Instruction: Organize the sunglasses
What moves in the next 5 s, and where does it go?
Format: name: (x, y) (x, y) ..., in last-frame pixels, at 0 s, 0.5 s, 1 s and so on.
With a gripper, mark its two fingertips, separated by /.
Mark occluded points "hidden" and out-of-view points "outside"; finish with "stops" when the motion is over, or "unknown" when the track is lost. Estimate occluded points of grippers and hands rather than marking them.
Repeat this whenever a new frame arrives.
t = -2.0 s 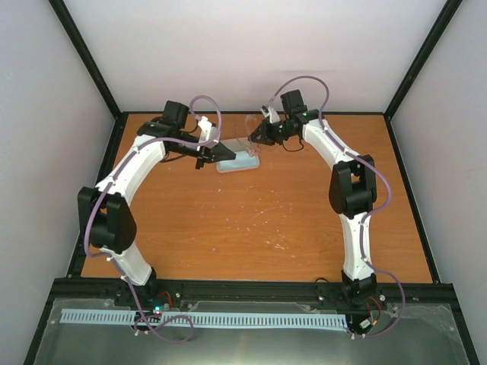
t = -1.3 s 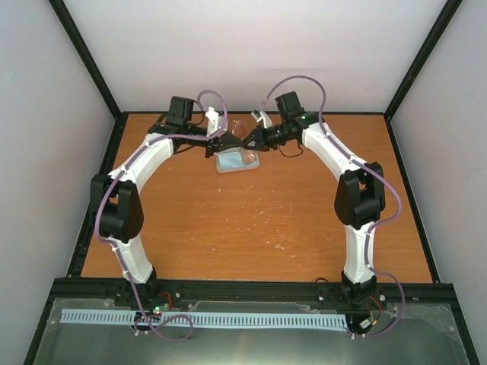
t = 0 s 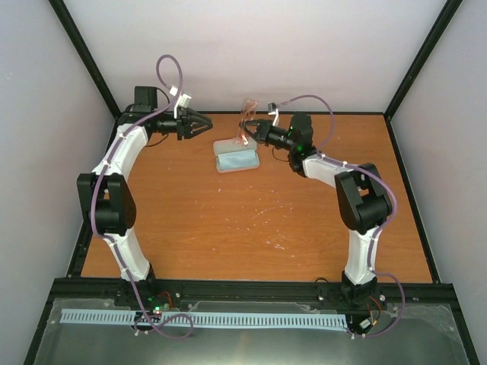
pink translucent sunglasses: (247, 122) (246, 118) (244, 119) (241, 121) (240, 120) (240, 120) (242, 120) (243, 120) (242, 122) (238, 120) (231, 160)
robot's left gripper: (211, 122)/(212, 126) (223, 130)/(224, 134) (226, 129)/(226, 131) (228, 130)/(227, 130) (230, 135)/(229, 136) (233, 139)/(233, 139) (233, 138)/(233, 138) (233, 137)/(233, 138) (230, 138)/(230, 138) (227, 135)/(227, 136) (215, 170)/(216, 170)
robot's right gripper: (240, 124)/(241, 125) (241, 116)/(241, 116) (237, 121)/(237, 121) (235, 122)/(235, 122) (233, 123)/(233, 123) (233, 122)/(233, 122) (236, 122)/(236, 122) (236, 122)/(236, 122) (236, 125)/(236, 125) (241, 132)/(240, 133) (272, 136)/(276, 138)

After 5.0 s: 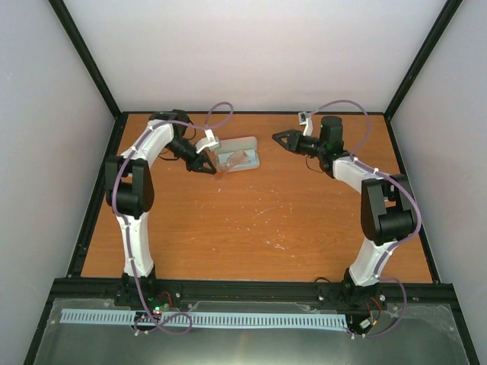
pink translucent sunglasses: (231, 163) (233, 160) (236, 170) (238, 174) (238, 167) (239, 160) stops
robot's left gripper: (215, 172)/(215, 172) (217, 163)/(217, 164) (222, 166)/(222, 167) (221, 181)/(220, 182) (226, 168)/(226, 168) (224, 162)/(224, 162) (224, 160)/(224, 161) (224, 158)/(224, 158) (224, 161)/(224, 161) stops
robot's right gripper: (273, 137)/(277, 138) (273, 144)/(278, 146) (258, 149)/(262, 149) (267, 162)/(270, 160) (263, 156)/(266, 156) (263, 152)/(267, 152) (268, 157)/(272, 158) (275, 158)/(279, 159) (277, 161)/(281, 162) stops

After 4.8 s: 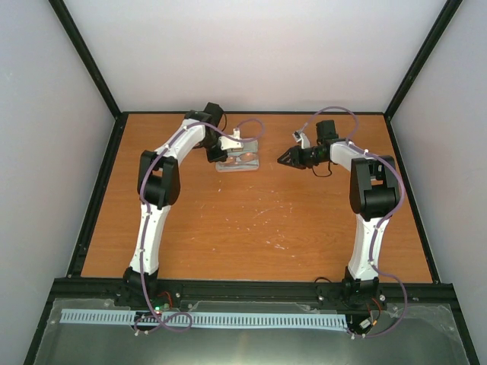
robot's left gripper: (224, 160)/(225, 161) (224, 156)/(226, 166) (229, 147)/(231, 152) (236, 156)/(236, 159) (240, 167)/(240, 170) (238, 165)/(238, 169) (237, 168)/(237, 172) (236, 168)/(237, 169) (238, 166)/(238, 166) (237, 163)/(237, 168) (235, 162)/(235, 166)
robot's right gripper: (279, 161)/(283, 162) (279, 161)/(284, 162) (280, 161)/(284, 162) (273, 153)/(277, 153) (273, 163)/(277, 163) (274, 162)/(278, 162) (275, 161)/(279, 162) (276, 162)/(280, 162) (276, 163)/(280, 163) stops

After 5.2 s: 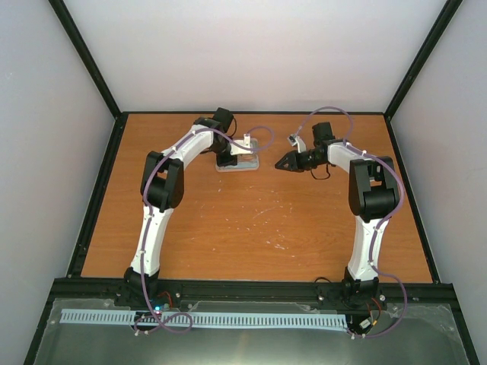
pink translucent sunglasses: (237, 157) (237, 158) (236, 162) (237, 157) (239, 145) (232, 134) (215, 128) stops
open glasses case with blue lining: (237, 155) (237, 155) (237, 154) (236, 146) (236, 144) (236, 144) (235, 145) (235, 148) (234, 150) (230, 156) (231, 165)
robot's left gripper: (234, 161)/(235, 164) (236, 164)/(237, 165) (234, 169)/(233, 170) (234, 164)/(234, 165) (237, 155)/(237, 155) (221, 137)/(222, 138) (210, 136)/(210, 137) (206, 136)/(207, 137) (207, 137)/(208, 137) (209, 138)/(210, 139) (209, 134)/(210, 134)
robot's right gripper: (276, 166)/(280, 167) (278, 166)/(282, 166) (278, 166)/(281, 167) (278, 166)/(282, 167) (277, 158)/(281, 159) (245, 140)/(247, 140) (235, 153)/(237, 152) (236, 158)/(238, 158) (236, 163)/(239, 163) (232, 169)/(234, 168) (237, 179)/(239, 178)

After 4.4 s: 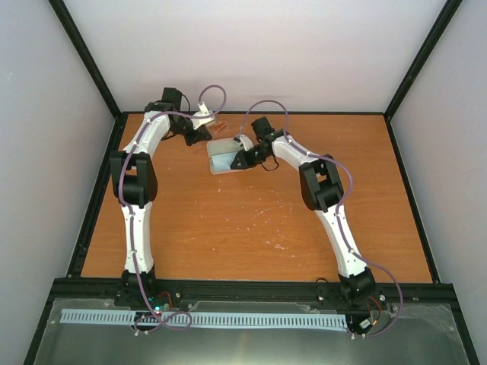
pink translucent sunglasses: (214, 128) (214, 129) (215, 130) (220, 136) (228, 149) (233, 163) (234, 170) (235, 173) (235, 177) (237, 178) (239, 179)
open glasses case with blue lining: (230, 154) (231, 163) (232, 172) (234, 178) (236, 180) (236, 180) (237, 180) (237, 180) (237, 180) (240, 180) (241, 180)
robot's left gripper: (209, 137)/(209, 138) (210, 134)/(210, 135) (210, 138)/(210, 138) (213, 140)/(213, 141) (223, 159)/(223, 159) (229, 168)/(229, 169) (233, 174)/(233, 175) (234, 178)/(234, 178) (232, 184)/(232, 185) (235, 187)/(235, 187) (239, 179)/(239, 180)
robot's right gripper: (231, 168)/(234, 168) (236, 177)/(239, 176) (235, 187)/(238, 186) (237, 192)/(241, 192) (236, 183)/(243, 182) (267, 190)/(274, 189) (289, 188)/(296, 188) (286, 189)/(292, 189) stops

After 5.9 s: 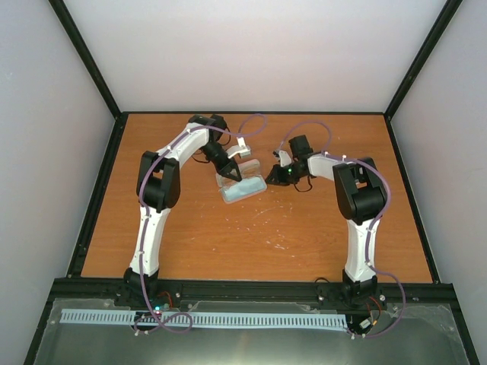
pink translucent sunglasses: (240, 173) (239, 183) (238, 182) (238, 183) (238, 185) (237, 186) (237, 186) (236, 186) (236, 188) (236, 190) (236, 192)
robot's left gripper: (240, 180)/(240, 181) (237, 189)/(238, 189) (239, 188)/(239, 188) (235, 190)/(235, 191) (234, 191)/(234, 193) (235, 187)/(236, 193) (242, 179)/(242, 180) (243, 183)/(243, 184) (245, 180)/(245, 181) (246, 179)/(246, 180) (246, 188)/(247, 189)
robot's right gripper: (266, 182)/(268, 182) (264, 188)/(266, 188) (262, 189)/(264, 189) stops

